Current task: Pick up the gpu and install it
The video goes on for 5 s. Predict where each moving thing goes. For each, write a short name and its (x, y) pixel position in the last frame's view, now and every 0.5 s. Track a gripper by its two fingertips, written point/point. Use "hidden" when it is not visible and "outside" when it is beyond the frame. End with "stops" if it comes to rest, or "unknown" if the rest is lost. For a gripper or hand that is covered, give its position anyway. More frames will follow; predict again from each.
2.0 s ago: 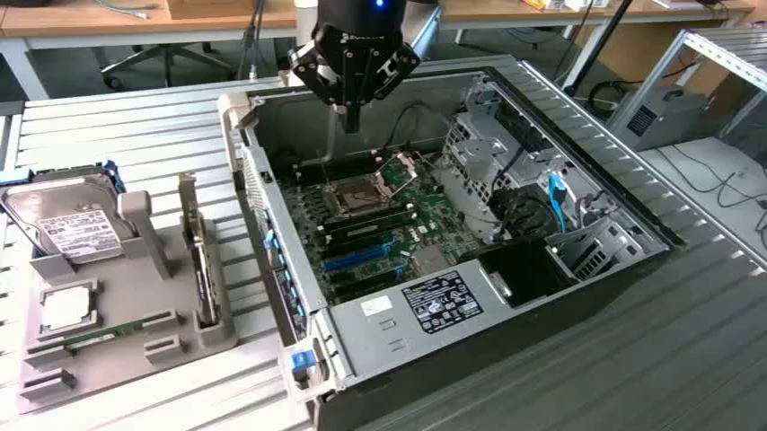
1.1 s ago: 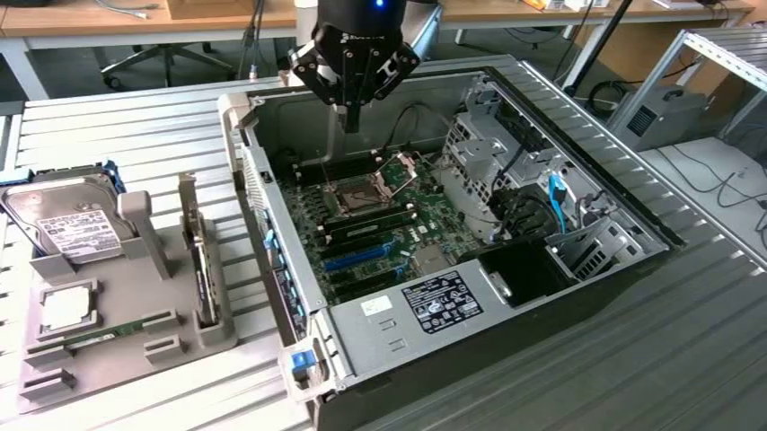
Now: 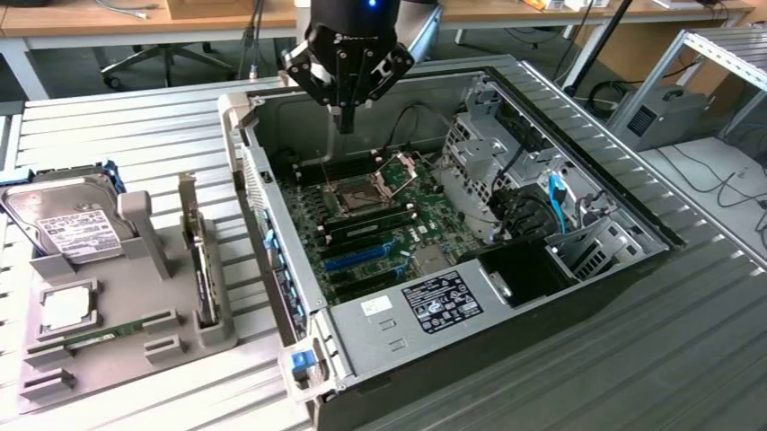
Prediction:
gripper: (345, 125)/(344, 125) (340, 126)/(339, 126) (334, 127)/(333, 127) (326, 128)/(325, 128) (320, 129)/(320, 129) (315, 130)/(314, 130) (308, 131)/(308, 131) (301, 132)/(300, 132) (293, 134)/(293, 134) (283, 135)/(282, 135) (269, 138)/(269, 138)

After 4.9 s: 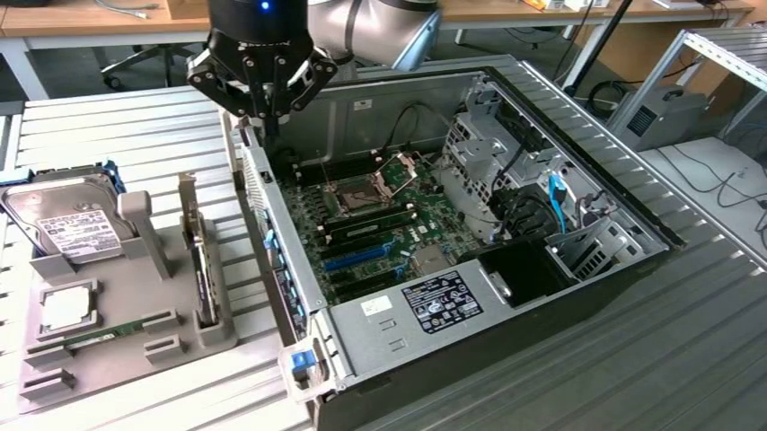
gripper: (271, 137)/(271, 137) (264, 138)/(263, 139) (258, 139)/(258, 140) (249, 141)/(248, 141) (239, 143)/(238, 143) (227, 145)/(227, 145) (219, 146)/(218, 146) (213, 147)/(212, 147) (208, 148)/(208, 148) stops

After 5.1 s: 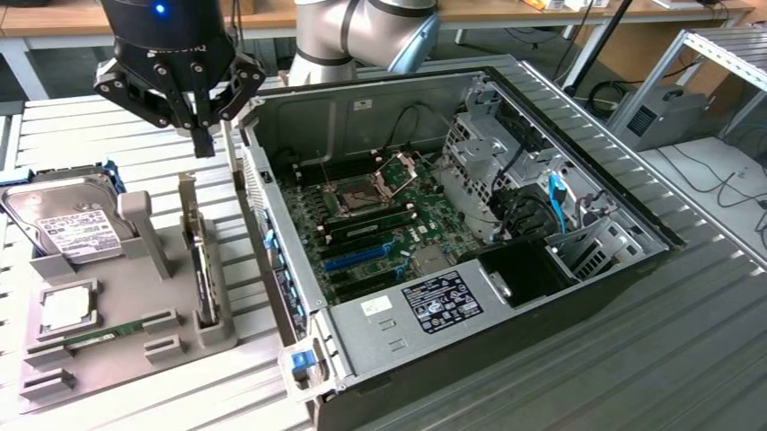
gripper: (206, 148)/(205, 148) (202, 149)/(201, 149) (193, 150)/(193, 150) (184, 152)/(183, 152) (178, 153)/(177, 153) (176, 155)/(175, 155) (173, 161)/(172, 161) (170, 165)/(170, 165) (168, 167)/(168, 168) (166, 170)/(165, 170) (164, 173)/(163, 173)

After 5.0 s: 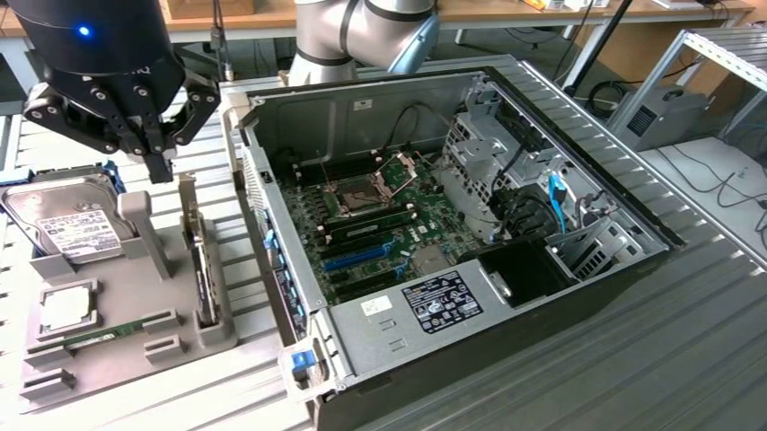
gripper: (164, 173)/(163, 173) (163, 174)/(163, 174) (163, 174)/(163, 174) (164, 174)/(162, 174) (183, 170)/(141, 176) (189, 169)/(135, 176) (189, 170)/(135, 178) (191, 177)/(139, 185) (193, 183)/(142, 191) stops

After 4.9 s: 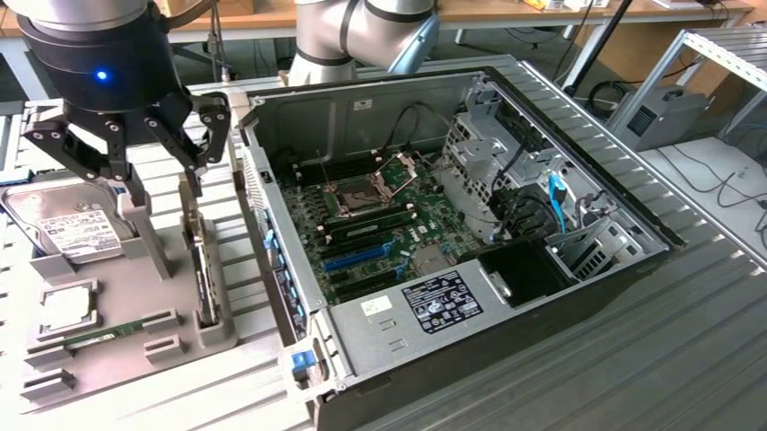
gripper: (195, 188)/(144, 196) (195, 190)/(145, 198) (198, 199)/(149, 208) (200, 205)/(152, 214) (202, 211)/(155, 220) (204, 216)/(157, 224) (205, 220)/(159, 228) (206, 224)/(161, 232) (207, 228)/(163, 237) (209, 233)/(165, 241) (209, 234)/(166, 243)

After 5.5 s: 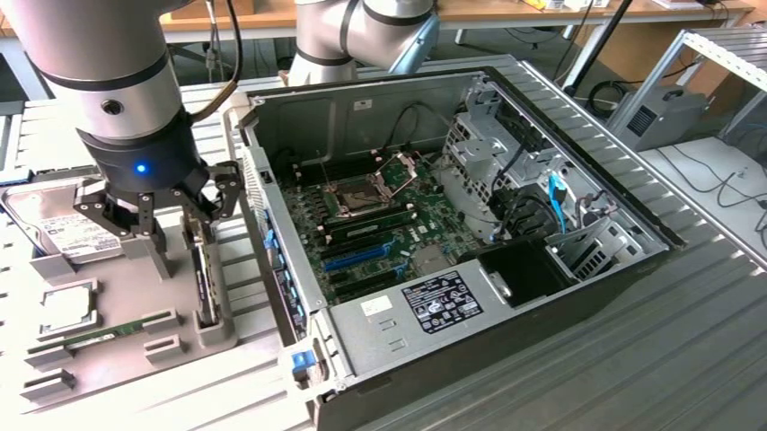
gripper: (209, 234)/(166, 243) (209, 235)/(166, 243) (210, 238)/(168, 247) (212, 242)/(169, 251) (212, 243)/(170, 252) (213, 247)/(171, 255) (221, 245)/(180, 254) (224, 255)/(184, 264) (221, 257)/(181, 266) (222, 261)/(181, 270) (223, 264)/(182, 273)

